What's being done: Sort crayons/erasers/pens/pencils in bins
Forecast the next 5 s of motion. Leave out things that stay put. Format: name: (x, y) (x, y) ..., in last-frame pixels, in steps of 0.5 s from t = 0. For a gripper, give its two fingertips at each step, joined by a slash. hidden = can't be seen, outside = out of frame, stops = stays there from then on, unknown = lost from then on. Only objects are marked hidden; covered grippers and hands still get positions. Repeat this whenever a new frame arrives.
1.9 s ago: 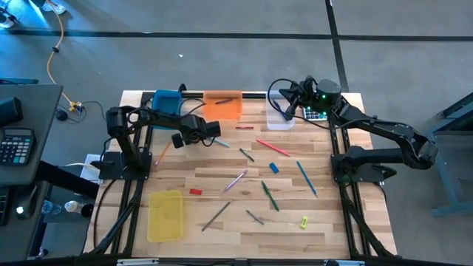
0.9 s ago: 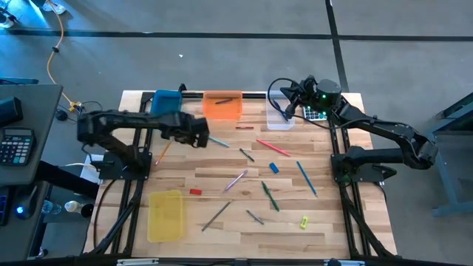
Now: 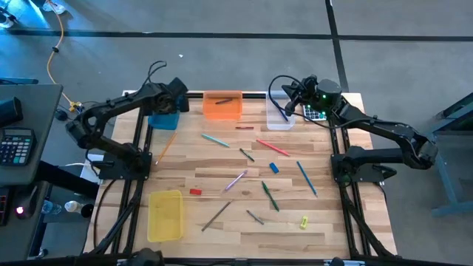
robot's left gripper: (167, 110)/(169, 110) (173, 105)/(174, 105) (176, 99)/(177, 98) (172, 101)/(173, 101) (178, 101)/(178, 101) (187, 125)/(187, 125) (192, 131)/(192, 131) (197, 136)/(197, 136) (184, 141)/(184, 141) (174, 143)/(178, 145) (167, 143)/(173, 146)
robot's right gripper: (282, 86)/(282, 86) (282, 86)/(282, 86) (282, 86)/(282, 86) (282, 87)/(282, 87) (281, 88)/(281, 88) (275, 96)/(275, 96) (276, 100)/(276, 100) (275, 110)/(275, 110) (274, 113)/(274, 113) (272, 108)/(272, 108) (272, 107)/(272, 107)

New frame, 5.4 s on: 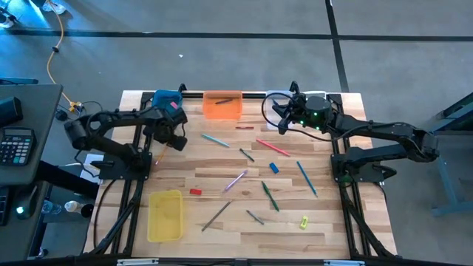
orange pencil: (166, 148) (166, 148) (166, 148) (168, 145) (168, 149) (162, 182) (158, 202) hidden (168, 220) stops
robot's left gripper: (166, 143)/(170, 145) (169, 147)/(171, 148) (173, 152)/(174, 153) (182, 155)/(182, 155) (191, 155)/(192, 155) (182, 174)/(182, 174) (162, 198)/(163, 198) (170, 211)/(171, 211) (170, 215)/(171, 215) (167, 214)/(172, 216) (172, 207)/(177, 210)

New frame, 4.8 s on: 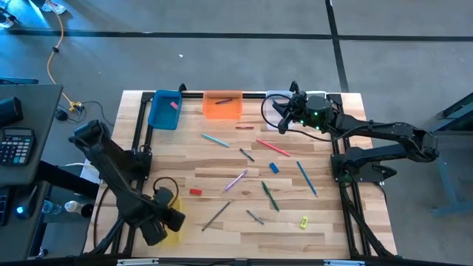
robot's left gripper: (168, 212)/(173, 215) (185, 184)/(187, 186) (209, 160)/(209, 160) (211, 143)/(211, 143) (214, 135)/(214, 135) stops
robot's right gripper: (273, 105)/(273, 105) (273, 105)/(273, 105) (272, 107)/(272, 107) (274, 125)/(274, 125) (273, 143)/(273, 143) (274, 159)/(274, 159) (276, 169)/(278, 167) (272, 171)/(278, 166) (274, 170)/(277, 167) (268, 168)/(270, 166) (265, 162)/(267, 160)

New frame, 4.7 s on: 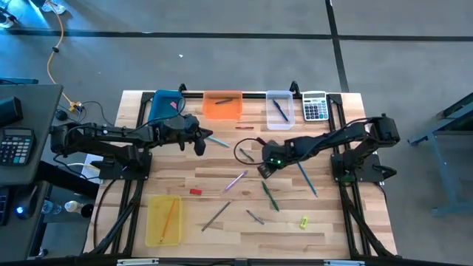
blue eraser: hidden hidden hidden hidden hidden (247, 144) (245, 138) (242, 130) (241, 125) (238, 121) hidden
robot's left gripper: (213, 133)/(213, 133) (213, 134)/(213, 134) (214, 134)/(214, 134) (214, 134)/(214, 134) (214, 138)/(214, 138) (217, 139)/(217, 139) (231, 129)/(232, 130) (240, 126)/(242, 127) (241, 126)/(242, 126) (240, 122)/(240, 122) (221, 111)/(221, 111)
robot's right gripper: (265, 167)/(268, 165) (265, 161)/(268, 159) (264, 165)/(270, 161) (265, 165)/(270, 160) (265, 164)/(267, 162) (250, 150)/(252, 148) (240, 131)/(242, 128) (242, 129)/(243, 126) (241, 128)/(242, 125) (240, 128)/(243, 122) (239, 128)/(243, 121)

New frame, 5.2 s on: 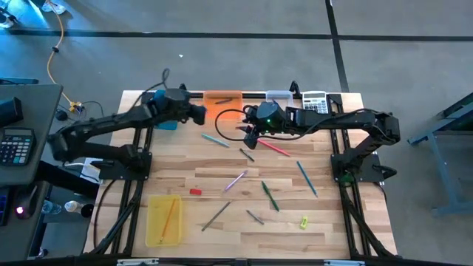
robot's left gripper: (203, 108)/(203, 108) (181, 111)/(181, 111) (178, 113)/(178, 113) (173, 106)/(174, 106) (171, 104)/(171, 104) (176, 109)/(176, 109) (176, 104)/(176, 104) (182, 100)/(182, 100) (174, 104)/(175, 104) (173, 104)/(177, 106) (179, 106)/(181, 107)

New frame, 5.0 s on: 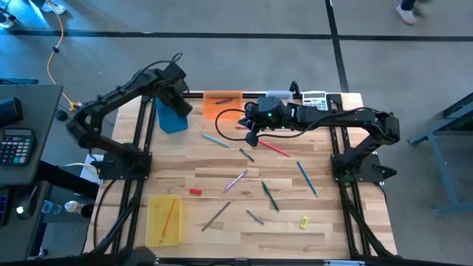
green pen: (271, 196) (271, 196) (271, 196) (271, 196) (271, 196) (271, 196) (271, 196) (271, 196) (272, 195) (270, 182) (266, 167)
robot's left gripper: (179, 106)/(181, 107) (189, 130)/(189, 130) (192, 124)/(192, 124) (181, 126)/(181, 126) (177, 125)/(177, 125) (199, 131)/(199, 131) (202, 135)/(202, 135) (201, 131)/(201, 131) stops
robot's right gripper: (239, 122)/(239, 122) (239, 122)/(239, 122) (239, 122)/(239, 122) (239, 122)/(239, 122) (242, 124)/(242, 124) (251, 134)/(251, 134) (263, 170)/(263, 170) (268, 193)/(273, 190) (269, 194)/(273, 192) (271, 186)/(271, 186) (270, 140)/(270, 140)

